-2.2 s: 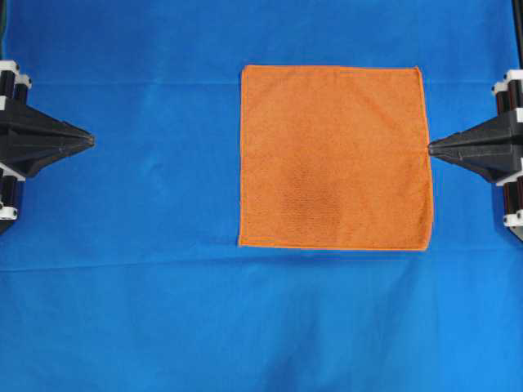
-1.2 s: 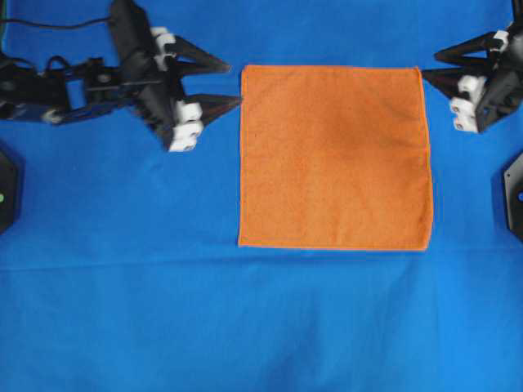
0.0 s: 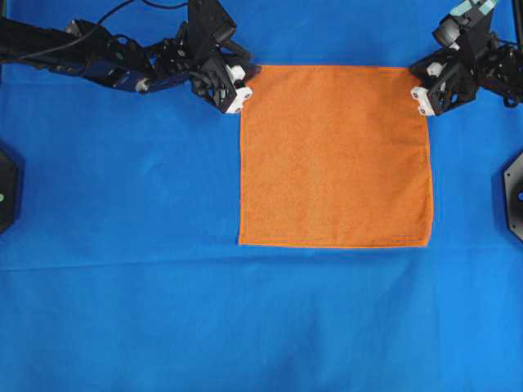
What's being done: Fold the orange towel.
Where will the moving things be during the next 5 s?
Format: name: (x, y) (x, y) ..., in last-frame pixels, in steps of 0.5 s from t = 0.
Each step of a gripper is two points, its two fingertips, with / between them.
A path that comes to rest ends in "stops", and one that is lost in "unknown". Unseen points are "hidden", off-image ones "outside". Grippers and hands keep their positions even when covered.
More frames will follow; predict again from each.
orange towel: (336, 156) (337, 152) (337, 148) (337, 168) (336, 189) (336, 195) stops
robot's left gripper: (256, 57)/(264, 70) (259, 62)/(262, 66) (265, 50)/(267, 54) (254, 108)/(255, 112) (250, 193)/(250, 198) (249, 215)/(249, 221) (251, 206)/(250, 234) (252, 171)/(251, 204) (260, 124)/(264, 155) (256, 133)/(260, 162) (254, 147)/(255, 151)
robot's right gripper: (411, 72)/(421, 62) (411, 69)/(421, 60) (419, 57)/(430, 48) (420, 102)/(429, 91) (426, 177)/(432, 166) (428, 222)/(433, 210) (423, 224)/(428, 211) (415, 221)/(426, 180) (417, 160)/(440, 125) (408, 173)/(429, 138) (414, 164)/(421, 151)

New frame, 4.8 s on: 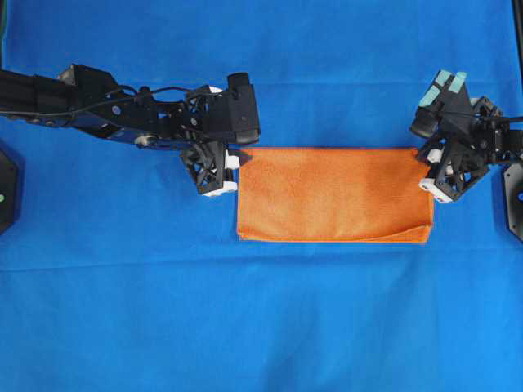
orange towel: (335, 194) (335, 193) (336, 181) (338, 162) (353, 162) (336, 142) (344, 140) (389, 144) (366, 148) (343, 152) (325, 156)
robot's left gripper: (251, 141)/(254, 158) (254, 147)/(255, 151) (259, 128)/(259, 132) (251, 127)/(251, 131) (270, 194)/(269, 199) (323, 237)/(322, 242) (362, 242)/(361, 247) (423, 252)/(422, 257) (347, 249)/(346, 253) (307, 245)/(306, 250) (310, 230)/(303, 271)
robot's right gripper: (413, 165)/(424, 146) (414, 165)/(421, 152) (423, 150)/(431, 136) (438, 148)/(445, 132) (424, 96)/(434, 81) (349, 41)/(359, 26) (329, 30)/(338, 15) (394, 34)/(405, 19) (329, 53)/(337, 39) (298, 57)/(305, 43) (291, 83)/(313, 38)

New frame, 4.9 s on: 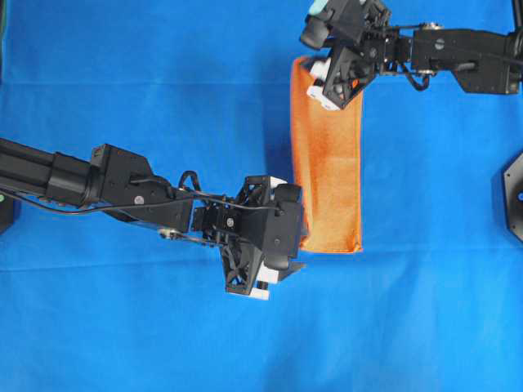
orange towel: (327, 155) (316, 159) (314, 159) (314, 159) (314, 159) (314, 159) (314, 159) (315, 158) (315, 154) (315, 154) (315, 175)
robot's left gripper: (310, 235)/(304, 267) (293, 215)/(284, 264) (248, 180)/(242, 231) (188, 127)/(189, 179) (207, 118)/(209, 169) (243, 60)/(256, 103) (273, 49)/(288, 88) (282, 69)/(283, 73) (282, 69)/(283, 73) (283, 54)/(284, 58) (280, 101)/(281, 105)
robot's right gripper: (295, 75)/(314, 37) (306, 81)/(329, 37) (372, 105)/(395, 57) (405, 156)/(418, 107) (399, 142)/(415, 95) (375, 89)/(402, 51) (343, 94)/(367, 59) (351, 89)/(360, 77) (348, 91)/(356, 79) (352, 80)/(360, 68) (358, 111)/(365, 97)

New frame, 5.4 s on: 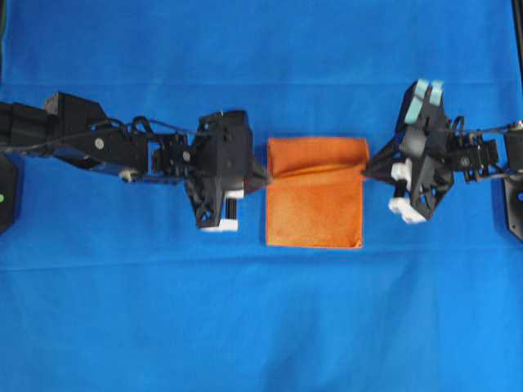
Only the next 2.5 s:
orange towel: (315, 193) (315, 198) (315, 202) stops
robot's left gripper: (271, 180)/(271, 184) (273, 233)/(272, 238) (273, 230)/(273, 235) (271, 207)/(264, 246) (211, 186)/(202, 229) (127, 168)/(118, 213)
robot's right gripper: (363, 179)/(368, 164) (357, 226)/(360, 210) (352, 227)/(355, 211) (354, 252)/(358, 205) (403, 220)/(406, 167) (443, 209)/(441, 155)

